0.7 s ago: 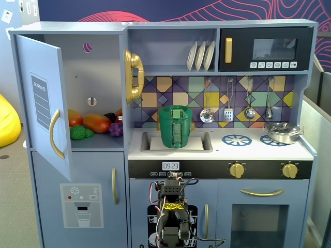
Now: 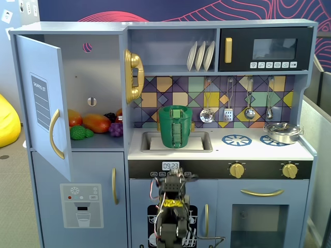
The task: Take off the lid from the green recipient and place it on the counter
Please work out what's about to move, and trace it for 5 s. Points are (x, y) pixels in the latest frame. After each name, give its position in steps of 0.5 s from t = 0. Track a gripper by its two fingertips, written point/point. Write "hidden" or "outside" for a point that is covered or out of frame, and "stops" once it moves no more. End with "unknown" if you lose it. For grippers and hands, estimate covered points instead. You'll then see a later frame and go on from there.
green plastic lid: (175, 112) (175, 112) (175, 112) (175, 112) (175, 112) (175, 112) (188, 109) (220, 102) (232, 129) (232, 144) (230, 144)
black robot gripper: (172, 176)/(176, 176) (171, 149)/(177, 149) (171, 122)/(177, 122) (166, 116)/(181, 116) (168, 114)/(182, 114) (171, 113)/(181, 113) (183, 111)/(192, 112) (212, 105)/(220, 107) (224, 130)/(232, 132) (223, 142)/(233, 146) (214, 133)/(225, 137)

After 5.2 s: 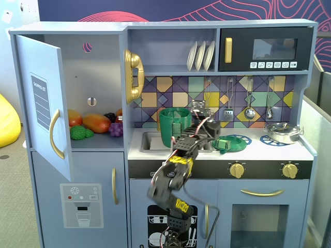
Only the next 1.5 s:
black robot gripper: (207, 124)/(218, 127) (178, 160)/(183, 160) (172, 179)/(176, 179) (173, 179)/(177, 179)

